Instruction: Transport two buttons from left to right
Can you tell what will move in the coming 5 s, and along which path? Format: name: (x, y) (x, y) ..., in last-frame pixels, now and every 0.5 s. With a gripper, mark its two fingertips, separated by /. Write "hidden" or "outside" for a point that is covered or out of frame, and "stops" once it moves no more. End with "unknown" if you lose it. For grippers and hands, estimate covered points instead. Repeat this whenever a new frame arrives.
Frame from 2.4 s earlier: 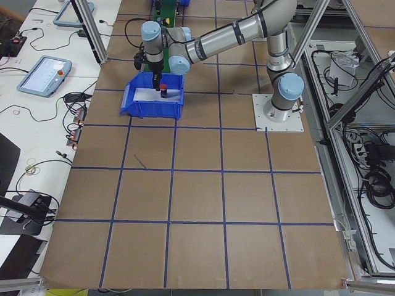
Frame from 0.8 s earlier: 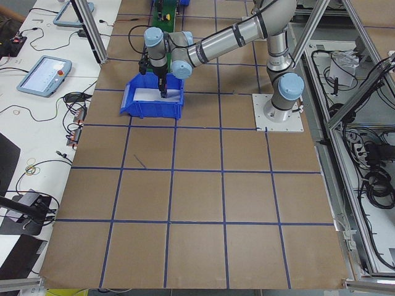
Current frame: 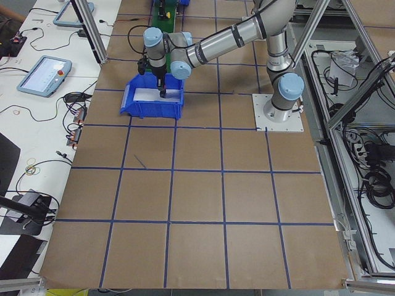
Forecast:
red push button: (162, 91) (160, 84) (159, 69) (158, 55) (157, 49) (154, 51) (153, 53) (155, 56) (155, 57) stops
robot's left gripper: (163, 92)/(163, 87) (160, 88)/(160, 83) (160, 68)/(160, 63) (160, 51)/(160, 46) (157, 48)/(157, 43) (154, 51)/(154, 46) (154, 53)/(154, 48) (155, 56)/(156, 51) (156, 57)/(156, 53) stops
robot's right gripper: (161, 20)/(163, 13) (160, 17)/(161, 13) outside outside outside outside outside outside outside outside outside

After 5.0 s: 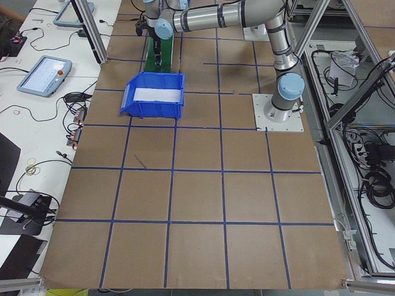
red push button: (157, 59) (158, 58) (158, 57) (159, 56) (159, 55) (159, 53) (160, 51) (160, 50) (160, 48) stops
robot's left gripper: (158, 59)/(158, 54) (159, 60)/(159, 54) (158, 56)/(159, 46) (162, 45)/(162, 34) (173, 51)/(171, 39) (178, 51)/(175, 39) (179, 54)/(176, 42) stops

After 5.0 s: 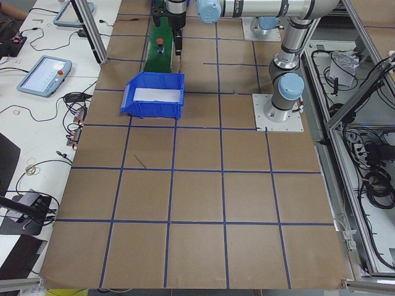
red push button: (160, 46) (160, 44) (161, 42) (161, 41) (161, 40) (161, 38) (161, 36) (161, 35) (162, 34) stops

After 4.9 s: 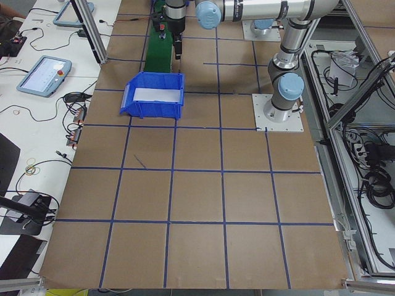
red push button: (162, 31) (162, 30) (162, 29) (163, 27) (163, 26) (163, 24) (163, 23) (163, 22) (163, 20) stops
robot's right gripper: outside (159, 3)/outside (160, 5)/outside (159, 5)/outside (157, 3)/outside (157, 7)/(158, 0) (157, 9)/(158, 2) (158, 11)/(159, 4) (158, 12)/(160, 5) stops

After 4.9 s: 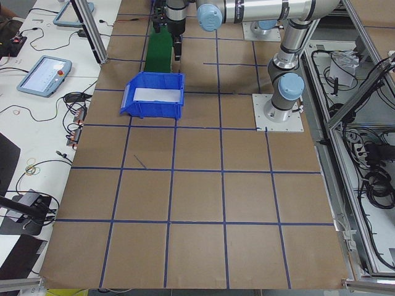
robot's right gripper: (159, 14)/(161, 7) (161, 17)/(163, 10) (163, 19)/(164, 12) (164, 16)/(164, 13) outside outside outside outside outside stops

